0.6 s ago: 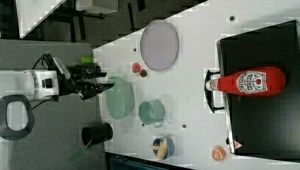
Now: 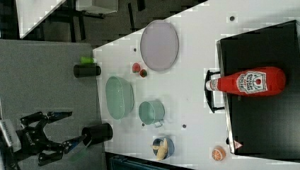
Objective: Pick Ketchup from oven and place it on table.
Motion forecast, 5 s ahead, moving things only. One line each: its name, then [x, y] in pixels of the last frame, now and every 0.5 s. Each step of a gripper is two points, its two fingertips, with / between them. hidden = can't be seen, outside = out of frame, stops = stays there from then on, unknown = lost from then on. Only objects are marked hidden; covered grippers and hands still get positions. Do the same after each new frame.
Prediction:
red ketchup bottle: [250, 82] [250, 82] [250, 82] [250, 82] [250, 82] [251, 83] [239, 82] [217, 79] [195, 76] [141, 75] [123, 79]
black two-finger robot gripper: [72, 113]/[85, 137] [120, 97]/[132, 125] [164, 83]/[173, 114] [205, 72]/[210, 106] [240, 62]/[242, 98] [249, 66]/[248, 97] [241, 65]/[240, 95] [218, 62]/[220, 91] [196, 58]/[200, 88] [138, 62]/[147, 86] [119, 70]/[129, 87]

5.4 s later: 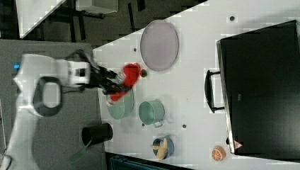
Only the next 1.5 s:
red ketchup bottle: [124, 83] [149, 87] [164, 87] [179, 87]
black two-finger robot gripper: [120, 76]/[130, 89] [140, 81]/[150, 95] [148, 83]/[158, 97] [156, 84]/[167, 100]

